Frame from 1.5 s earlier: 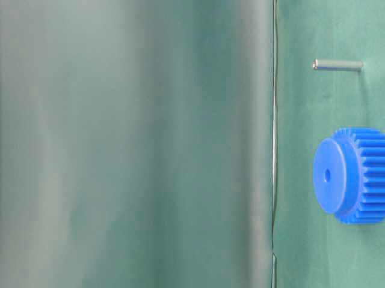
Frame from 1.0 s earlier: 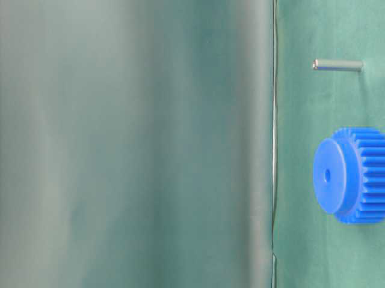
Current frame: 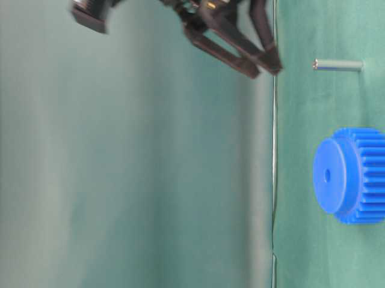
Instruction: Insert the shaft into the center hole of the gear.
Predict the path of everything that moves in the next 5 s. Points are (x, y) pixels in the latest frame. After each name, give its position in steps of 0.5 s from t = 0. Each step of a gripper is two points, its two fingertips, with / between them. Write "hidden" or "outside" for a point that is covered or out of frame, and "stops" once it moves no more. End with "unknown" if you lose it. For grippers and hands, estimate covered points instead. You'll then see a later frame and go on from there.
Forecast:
silver metal shaft: (338, 65) (338, 65) (338, 65) (322, 63) (262, 65) (257, 97) (263, 156) (295, 170) (294, 171) (279, 181) (302, 182)
robot's right gripper: (267, 69)/(253, 69) (322, 69)/(301, 66) (319, 62)/(314, 62) (311, 60)/(307, 60) (236, 53)/(234, 53) (231, 101)/(230, 100) (229, 171)/(228, 168) (283, 175)/(280, 172) (263, 179)/(260, 175) (257, 189)/(255, 186) (279, 192)/(276, 188)

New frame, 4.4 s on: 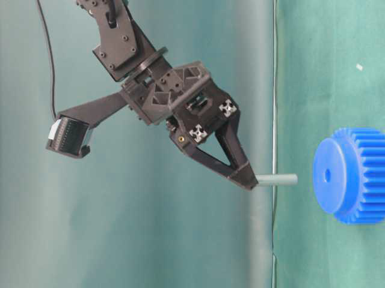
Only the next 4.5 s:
silver metal shaft: (273, 180) (301, 182) (307, 180) (313, 177) (327, 176) (343, 177) hidden hidden hidden (343, 177)
robot's right gripper: (245, 188)/(243, 184) (279, 192)/(276, 188) (248, 193)/(246, 189) (280, 188)/(278, 184) (301, 185)/(298, 181) (321, 186)/(318, 182) (330, 194)/(312, 175) (253, 194)/(243, 174) (193, 115)/(193, 110) (166, 23)/(172, 35)

